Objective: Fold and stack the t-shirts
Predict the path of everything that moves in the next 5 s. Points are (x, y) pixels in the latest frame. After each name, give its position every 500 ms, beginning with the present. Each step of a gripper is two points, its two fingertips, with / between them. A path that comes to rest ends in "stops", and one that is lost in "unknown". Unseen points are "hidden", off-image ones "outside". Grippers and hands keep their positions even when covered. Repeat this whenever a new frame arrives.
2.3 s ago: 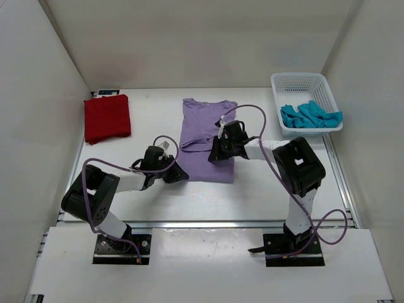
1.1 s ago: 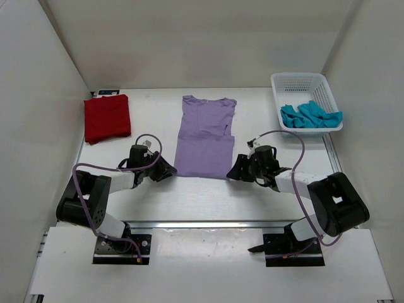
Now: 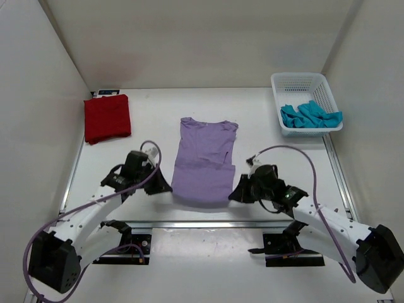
purple t-shirt: (205, 162) (205, 148) (205, 138) (211, 136) (208, 122) (153, 111) (103, 117) stops
teal t-shirt: (311, 116) (311, 116) (311, 116) (311, 116) (311, 116) (311, 116) (311, 116) (311, 116) (309, 112) (306, 100) (274, 112)
robot's left gripper: (171, 189)/(171, 189) (178, 126)/(178, 126) (164, 110)/(174, 102) (176, 140)/(183, 135) (202, 121)/(202, 121) (109, 99)/(116, 90) (121, 137)/(128, 121) (213, 179)/(227, 179) (200, 184)/(213, 184) (200, 186)/(213, 185) (169, 159)/(175, 149)
robot's right gripper: (229, 196)/(230, 196) (236, 124)/(237, 125) (232, 106)/(239, 109) (229, 120)/(236, 121) (234, 154)/(241, 156) (230, 168)/(237, 169) (233, 160)/(235, 160) (295, 105)/(305, 109) (290, 120)/(300, 123) (308, 96)/(309, 97) (278, 33)/(280, 32)

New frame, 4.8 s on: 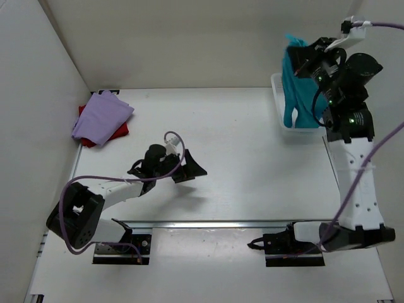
teal t-shirt: (303, 87) (245, 139) (196, 182) (196, 182) (196, 182) (196, 182) (197, 182) (199, 180) (202, 158) (197, 104) (207, 146)
robot's left gripper: (195, 176)/(206, 172) (161, 157)/(164, 144) (154, 157)/(167, 148) (138, 157)/(144, 153) (127, 173)/(136, 168) (135, 167)/(139, 165) (141, 165)/(141, 165) (145, 160)/(145, 160) (150, 125)/(150, 125) (130, 89)/(130, 89) (138, 171)/(142, 168)
robot's right gripper: (290, 47)/(292, 47) (268, 80)/(269, 79) (256, 152)/(259, 153) (244, 135)/(250, 136) (241, 136)/(247, 137) (237, 136)/(242, 137) (238, 130)/(248, 133) (241, 126)/(242, 127) (257, 77)/(258, 78) (278, 91)/(279, 91) (255, 191)/(257, 192)

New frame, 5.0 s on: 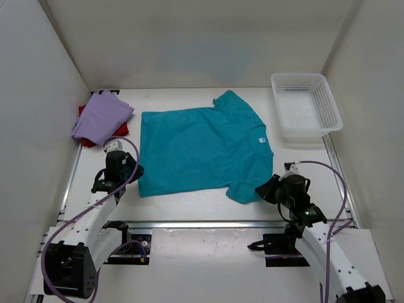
robot's left gripper: (138, 170)/(142, 168) (138, 179)/(143, 175) (149, 143)/(151, 142) (154, 117)/(157, 115) (143, 146)/(147, 143) (137, 189)/(142, 183) (136, 181)/(140, 176) (136, 192)/(140, 187) (139, 186)/(139, 186) (139, 152)/(139, 152) (150, 164)/(150, 164)
robot's right gripper: (256, 190)/(257, 190) (257, 189)/(260, 190) (252, 188)/(254, 188) (254, 185)/(256, 186) (242, 175)/(246, 175) (247, 178)/(250, 178) (244, 180)/(247, 180) (243, 181)/(247, 181) (247, 182)/(253, 182) (256, 199)/(262, 201) (255, 207)/(262, 210)

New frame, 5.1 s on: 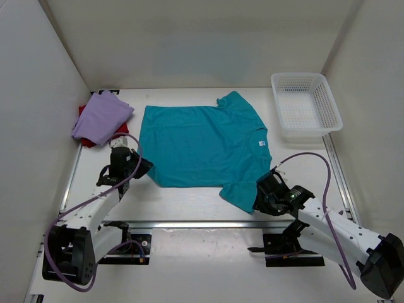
teal t-shirt: (208, 149) (208, 149) (207, 146) (205, 139) (205, 133) (204, 131) (204, 130) (204, 130) (203, 133) (203, 143) (204, 155)
robot's left gripper: (151, 164)/(151, 164) (153, 166)/(153, 166) (150, 165)/(150, 165) (141, 159)/(141, 159) (140, 149)/(140, 149) (140, 143)/(140, 143) (137, 148)/(139, 144) (143, 163)/(145, 159) (143, 160)/(143, 160) (139, 171)/(139, 171) (133, 187)/(146, 174)
robot's right gripper: (254, 207)/(262, 210) (249, 208)/(254, 211) (257, 194)/(258, 195) (259, 149)/(260, 150) (257, 125)/(258, 126) (254, 116)/(256, 116) (259, 128)/(260, 129) (267, 150)/(275, 154) (268, 148)/(269, 149) (271, 174)/(272, 175) (270, 178)/(280, 185)

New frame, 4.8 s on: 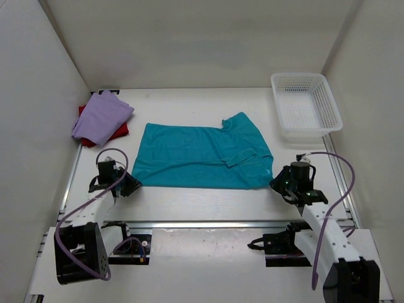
robot's left gripper: (137, 186)/(140, 183) (162, 167)/(163, 166) (186, 176)/(186, 176) (183, 182)/(184, 181) (181, 181)/(182, 181) (175, 152)/(176, 151) (161, 139)/(163, 137) (144, 124)/(151, 120) (143, 129)/(150, 125) (148, 125)/(148, 125) (147, 130)/(147, 130)
robot's right gripper: (270, 183)/(272, 184) (252, 175)/(253, 176) (228, 168)/(229, 168) (228, 163)/(229, 164) (234, 142)/(235, 142) (242, 110)/(246, 111) (240, 109)/(245, 110) (240, 113)/(242, 114) (240, 114)/(241, 114) (237, 112)/(238, 112) (246, 118)/(247, 118)

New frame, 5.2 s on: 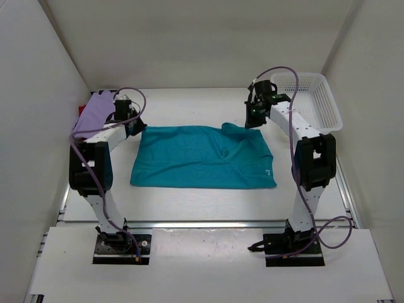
teal t-shirt: (204, 157) (203, 162) (203, 167) (201, 173) stops
robot's left gripper: (144, 128)/(144, 128) (142, 130)/(142, 130) (136, 152)/(136, 152) (130, 151)/(133, 148) (164, 156)/(167, 154) (155, 155)/(156, 153) (145, 162)/(146, 160) (147, 154)/(149, 152) (153, 152)/(154, 151) (148, 151)/(149, 150) (147, 151)/(148, 150)
robot's right gripper: (246, 127)/(247, 127) (253, 142)/(254, 142) (258, 176)/(260, 176) (258, 179)/(262, 179) (243, 180)/(244, 180) (247, 181)/(248, 181) (253, 192)/(255, 192) (262, 162)/(268, 165) (262, 157)/(266, 160) (264, 158)/(268, 161) (263, 158)/(264, 159)

